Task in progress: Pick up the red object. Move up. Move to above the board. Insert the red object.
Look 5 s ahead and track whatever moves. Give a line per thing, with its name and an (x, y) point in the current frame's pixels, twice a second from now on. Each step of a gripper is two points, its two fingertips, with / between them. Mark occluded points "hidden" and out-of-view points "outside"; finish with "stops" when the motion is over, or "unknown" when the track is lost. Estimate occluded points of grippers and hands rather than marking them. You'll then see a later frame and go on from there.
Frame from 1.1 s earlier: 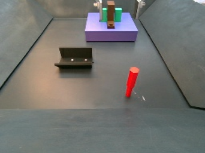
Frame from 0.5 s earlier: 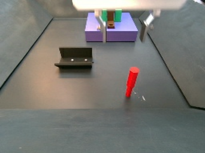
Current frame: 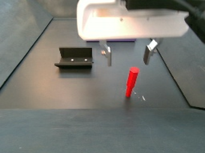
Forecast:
red hexagonal peg: (132, 81) (132, 81) (133, 81) (133, 81) (132, 79) (130, 72) (136, 47) (141, 22) (140, 4) (127, 1) hidden
gripper: (109, 63)/(143, 62) (119, 74)/(152, 73) (116, 78)/(148, 78) (125, 78)/(139, 77) (123, 74)/(138, 74) (122, 72)/(136, 72) (121, 61)/(136, 61) (129, 16)/(150, 16) outside outside outside

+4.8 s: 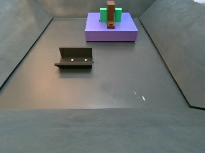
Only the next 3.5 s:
red hexagonal peg: hidden hidden hidden (111, 3) (113, 8) (111, 13) (111, 18) (110, 20)
gripper: outside outside outside outside (108, 2)/(117, 1) (106, 9)/(115, 9) (106, 15)/(115, 15) (105, 18)/(113, 18)

